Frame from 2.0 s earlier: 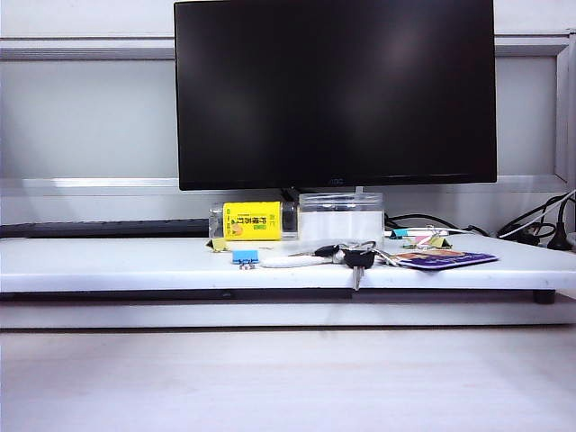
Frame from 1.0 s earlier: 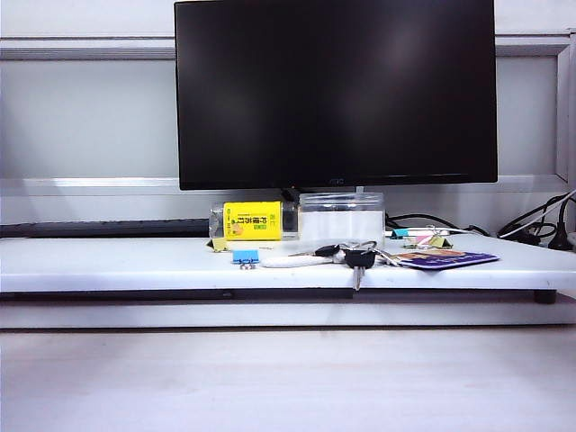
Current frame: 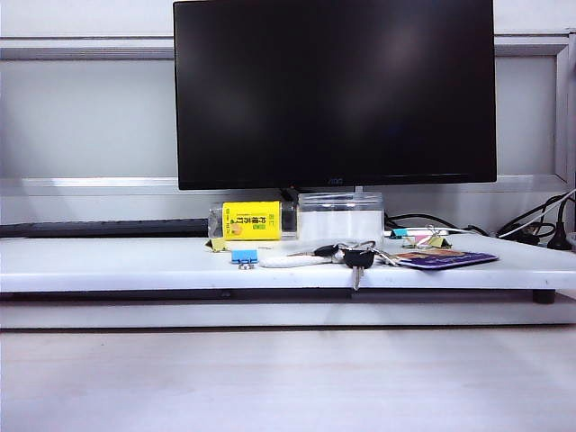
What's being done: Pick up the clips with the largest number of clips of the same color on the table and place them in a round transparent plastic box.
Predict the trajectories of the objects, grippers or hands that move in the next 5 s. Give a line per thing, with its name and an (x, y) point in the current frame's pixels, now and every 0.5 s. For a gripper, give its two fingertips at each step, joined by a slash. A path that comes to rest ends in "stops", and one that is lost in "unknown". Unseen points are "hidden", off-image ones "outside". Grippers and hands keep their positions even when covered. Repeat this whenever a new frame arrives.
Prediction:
yellow binder clip: (410, 242) (410, 242) (410, 242) (410, 242) (410, 242) (410, 242) (410, 242) (410, 242) (408, 242) (415, 243) (396, 241)
yellow binder clip: (438, 241) (438, 241) (438, 241) (438, 241) (438, 241) (438, 241) (438, 241) (438, 241) (436, 241) (430, 242) (423, 243)
robot's left gripper: outside outside outside/(6, 52) outside/(4, 63) outside/(0, 82) outside/(1, 80) outside/(1, 79) outside/(1, 79) outside/(1, 79) outside (15, 66)/outside
robot's right gripper: outside (455, 111)/(465, 115) (425, 149)/(433, 151) (412, 192)/(428, 192) (417, 207)/(432, 208) (424, 214)/(440, 216) (420, 216)/(436, 220) (436, 221)/(452, 226) (429, 222)/(445, 228) (428, 234)/(445, 240) (420, 231)/(435, 239)

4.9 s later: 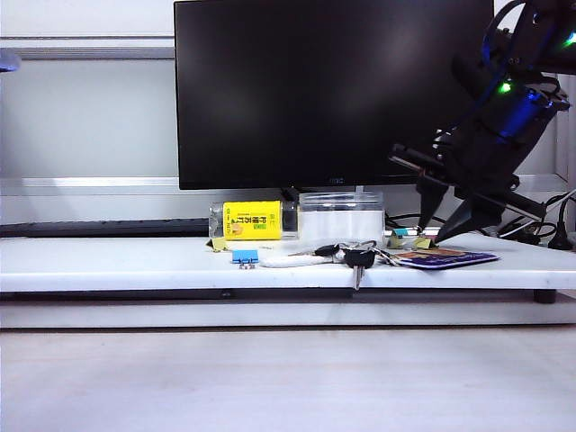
yellow binder clip: (396, 241) (395, 242) (393, 242) (387, 240) (366, 199) (339, 178) (328, 186) (335, 217) (337, 242) stops
yellow binder clip: (423, 243) (421, 243) (418, 244) (412, 242) (406, 243) stops
round transparent plastic box: (341, 222) (341, 222) (341, 222) (336, 222) (330, 222) stops
robot's left gripper: (13, 66)/outside (54, 11)/outside (103, 33)/outside (103, 32)/outside (103, 31)/outside (105, 43)/outside (133, 83)/(160, 25) (143, 72)/(170, 9) (148, 65)/outside (171, 62)/(200, 5) (195, 89)/(230, 39)
robot's right gripper: (422, 233)/(438, 240) (416, 229)/(426, 234) (415, 233)/(424, 239) (415, 233)/(416, 233) (391, 194)/(392, 195) (358, 155)/(358, 156) (348, 172)/(348, 173) (341, 171)/(346, 177) (353, 152)/(364, 159) (397, 185)/(409, 186) (394, 200)/(406, 199)

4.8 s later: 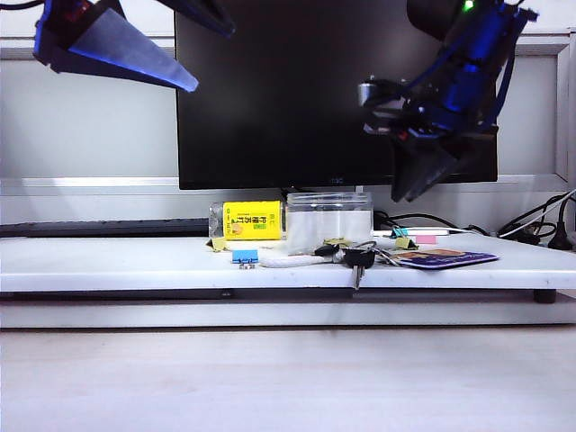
yellow binder clip: (405, 243) (405, 243) (405, 243) (401, 242) (397, 242) (396, 242) (395, 241) (395, 238) (375, 242) (367, 244) (367, 244)
robot's left gripper: (198, 88)/(233, 36) (204, 73)/(240, 20) (213, 20)/outside (211, 23)/outside (209, 29)/outside (208, 30)/outside (209, 38)/outside (209, 40)/outside (209, 40)/outside (205, 46)/outside (205, 48)/outside
robot's right gripper: (395, 197)/(407, 197) (390, 212)/(404, 212) (391, 223)/(403, 222) (393, 234)/(402, 233) (397, 233)/(397, 232) (381, 208)/(392, 208) (371, 221)/(383, 221) (376, 231)/(388, 230) (386, 233)/(387, 233) (399, 197)/(410, 197) (385, 183)/(400, 188)

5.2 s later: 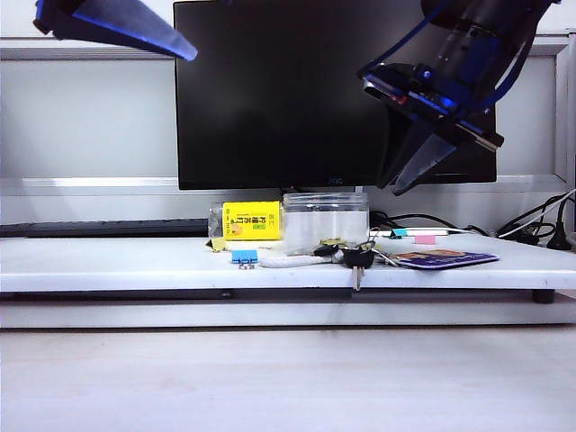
yellow binder clip: (367, 244) (367, 244) (367, 244) (367, 244) (373, 245) (373, 245) (373, 245) (373, 245) (371, 245) (374, 243) (374, 217)
robot's left gripper: (199, 56)/(236, 0) (196, 62)/(232, 3) (198, 61)/outside (198, 61)/outside (183, 80)/(216, 21) (183, 80)/(213, 24) (184, 79)/(214, 23) (184, 78)/(214, 23) (184, 78)/(213, 23) (184, 78)/(213, 23) (188, 75)/(221, 32)
robot's right gripper: (381, 185)/(395, 191) (384, 214)/(400, 222) (365, 198)/(381, 208) (358, 207)/(375, 221) (358, 210)/(375, 223) (370, 205)/(387, 218) (377, 209)/(395, 221) (374, 220)/(391, 232) (377, 229)/(380, 231) (377, 226)/(378, 227) (397, 181)/(398, 182)

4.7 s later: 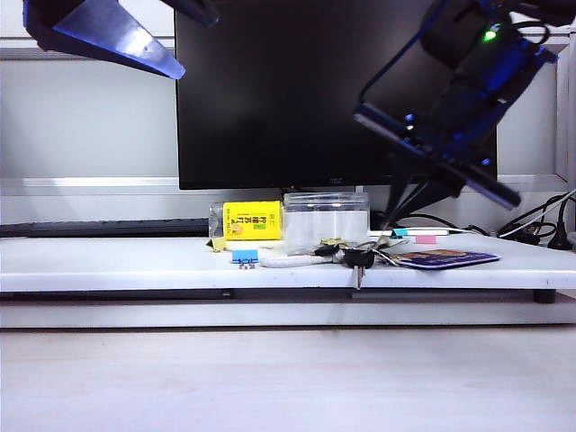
yellow binder clip: (383, 240) (366, 196) (346, 172) (328, 208) (330, 240) stops
robot's left gripper: (186, 76)/(216, 24) (198, 92)/(233, 58) (178, 145)/(218, 140) (161, 136)/(201, 129) (185, 180)/(225, 173) (200, 213)/(238, 199) (202, 224)/(243, 220) (209, 255)/(251, 257) (215, 254)/(253, 257) (225, 256)/(248, 258) (227, 193)/(251, 192)
robot's right gripper: (386, 223)/(387, 223) (370, 135)/(370, 135) (350, 156)/(350, 156) (331, 169)/(338, 175) (295, 114)/(306, 129) outside/(354, 0) (359, 35)/(370, 47) (345, 33)/(357, 46) (345, 34)/(357, 46) (346, 36)/(358, 48) (375, 62)/(388, 68)

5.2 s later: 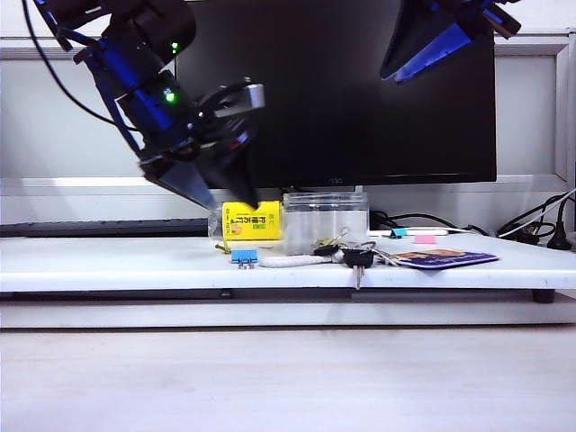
yellow binder clip: (223, 247) (223, 247) (223, 247) (223, 247) (223, 247) (223, 247) (223, 247) (225, 245) (256, 210) (287, 176) (317, 142)
robot's left gripper: (221, 213)/(265, 213) (198, 216)/(208, 238) (218, 196)/(222, 204) (224, 223)/(228, 231) (229, 227)/(234, 234) (220, 246)/(224, 247) (226, 244)/(230, 245) (237, 254)/(240, 256) (238, 257)/(239, 258) (239, 215)/(241, 214) (315, 146)/(319, 143)
robot's right gripper: (383, 69)/(396, 75) (387, 76)/(399, 82) (381, 59)/(393, 67) (370, 42)/(381, 53) (369, 41)/(380, 52) (369, 41)/(380, 51) (367, 38)/(378, 49) (365, 36)/(376, 46) (365, 35)/(376, 46) (377, 40)/(389, 47) (383, 26)/(395, 33)

